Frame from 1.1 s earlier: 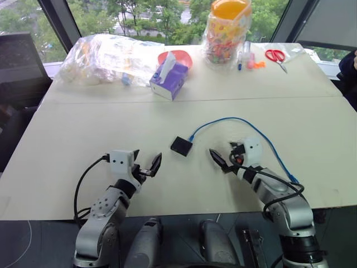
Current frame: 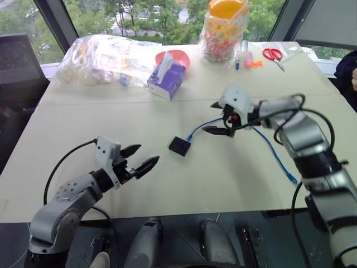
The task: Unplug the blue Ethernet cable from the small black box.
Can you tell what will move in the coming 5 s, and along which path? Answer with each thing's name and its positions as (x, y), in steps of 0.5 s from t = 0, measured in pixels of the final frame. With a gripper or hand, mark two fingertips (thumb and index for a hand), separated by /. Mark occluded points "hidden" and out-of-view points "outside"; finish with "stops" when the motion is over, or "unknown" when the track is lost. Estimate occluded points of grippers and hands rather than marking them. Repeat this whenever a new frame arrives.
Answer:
small black box: (180, 146) (176, 146) (174, 146) (164, 136) (166, 107) (165, 97) (159, 105) (156, 110) (152, 116) (147, 123) (149, 121)
blue Ethernet cable: (253, 128) (250, 127) (248, 127) (244, 126) (241, 122) (237, 121) (232, 123) (228, 124) (225, 125) (220, 126) (222, 128)
left gripper: (141, 145)/(160, 156) (135, 144)/(154, 155) (128, 141)/(146, 154) (123, 135)/(142, 148) (134, 116)/(154, 128) (149, 105)/(167, 116) (158, 104)/(169, 112) (160, 106)/(166, 111) (155, 112)/(160, 118) (148, 120)/(153, 128) (150, 118)/(155, 125)
right gripper: (202, 129)/(210, 107) (203, 138)/(186, 120) (194, 138)/(181, 129) (181, 129)/(176, 126) (181, 105)/(179, 102) (180, 96)/(179, 92) (175, 102)/(175, 98) (174, 106)/(174, 98) (175, 115)/(176, 100) (178, 129)/(177, 105) (172, 132)/(172, 116)
human hand: (354, 73)/(353, 83) (349, 66)/(342, 72) (342, 63)/(333, 69) (337, 64)/(329, 70) (337, 65)/(329, 71) (339, 66)/(331, 72) stops

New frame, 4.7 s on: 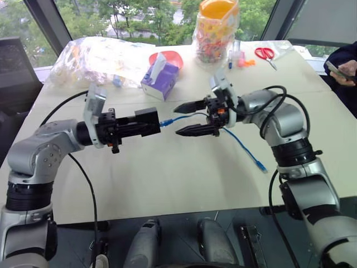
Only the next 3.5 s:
small black box: (148, 122) (150, 119) (151, 121) (151, 123) (152, 124) (149, 127) (150, 128) (158, 125)
blue Ethernet cable: (220, 126) (223, 130) (223, 130) (223, 130) (224, 130) (230, 130) (243, 124) (259, 116)
left gripper: (149, 119)/(154, 126) (150, 117)/(155, 123) (151, 119)/(156, 125) (152, 120)/(157, 127) (153, 122)/(158, 129) (150, 126)/(155, 132) (152, 127)/(156, 133) (160, 125)/(165, 130)
right gripper: (175, 132)/(173, 111) (170, 132)/(171, 119) (166, 134)/(168, 121) (165, 135)/(167, 122) (166, 133)/(168, 124) (176, 126)/(178, 121) (191, 119)/(192, 116) (204, 113)/(205, 111)

